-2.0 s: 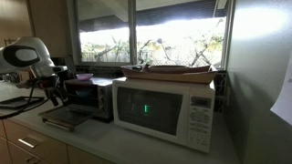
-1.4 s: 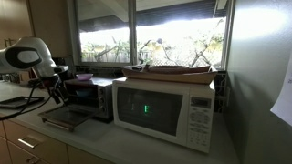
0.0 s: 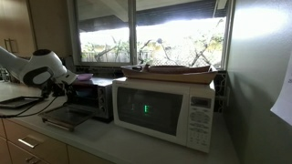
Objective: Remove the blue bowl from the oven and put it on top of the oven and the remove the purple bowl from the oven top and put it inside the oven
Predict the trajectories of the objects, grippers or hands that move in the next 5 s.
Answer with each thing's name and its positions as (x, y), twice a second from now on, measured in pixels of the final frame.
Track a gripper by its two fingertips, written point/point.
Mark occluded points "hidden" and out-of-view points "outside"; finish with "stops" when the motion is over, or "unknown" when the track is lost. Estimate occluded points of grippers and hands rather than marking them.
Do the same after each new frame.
blue bowl: (84, 93) (84, 93) (84, 93) (84, 93) (84, 93) (84, 93) (84, 93) (84, 93) (84, 93) (81, 94) (69, 92)
gripper: (76, 99)/(74, 90) (75, 99)/(74, 89) (76, 98)/(75, 88) (76, 98)/(76, 88) (79, 101)/(79, 90) (82, 102)/(82, 93) (84, 99)/(84, 96) (87, 98)/(86, 97) (87, 98)/(87, 98) (84, 101)/(84, 100) (71, 99)/(71, 98)

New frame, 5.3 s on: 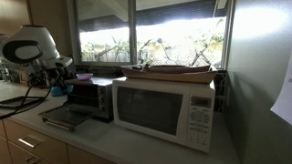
blue bowl: (62, 90) (64, 85) (74, 76) (85, 74) (93, 75) (94, 79) stops
purple bowl: (84, 77) (84, 77) (84, 77) (84, 77) (84, 77) (84, 77) (84, 77) (84, 77) (84, 77) (84, 77) (77, 80)
gripper: (67, 95)/(66, 94) (68, 91)/(68, 91) (80, 78)/(79, 78) (89, 78)/(89, 77) (96, 79)/(96, 79) (97, 81)/(97, 79) (97, 71)/(96, 67) (85, 72)/(85, 67) (81, 78)/(82, 72) (83, 78)/(83, 76) (84, 76)/(84, 76)

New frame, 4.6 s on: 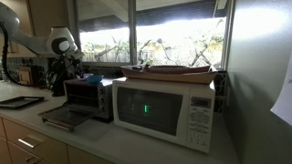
purple bowl: (84, 77) (75, 81) (66, 85) (62, 89) (69, 93) (76, 95) (81, 94) (85, 93) stops
gripper: (83, 78)/(83, 77) (83, 75)/(83, 75) (69, 76)/(69, 76) (63, 93)/(62, 92) (66, 100)/(66, 100) (75, 97)/(75, 97) (78, 95)/(79, 95) (82, 95)/(82, 94) (83, 95)/(83, 94) (81, 97)/(83, 95) (79, 98)/(83, 90)

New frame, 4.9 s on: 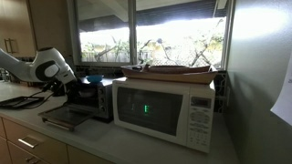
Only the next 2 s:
gripper: (79, 99)/(83, 92) (79, 97)/(82, 87) (81, 88)/(78, 79) (73, 79)/(66, 74) (71, 70)/(61, 66)

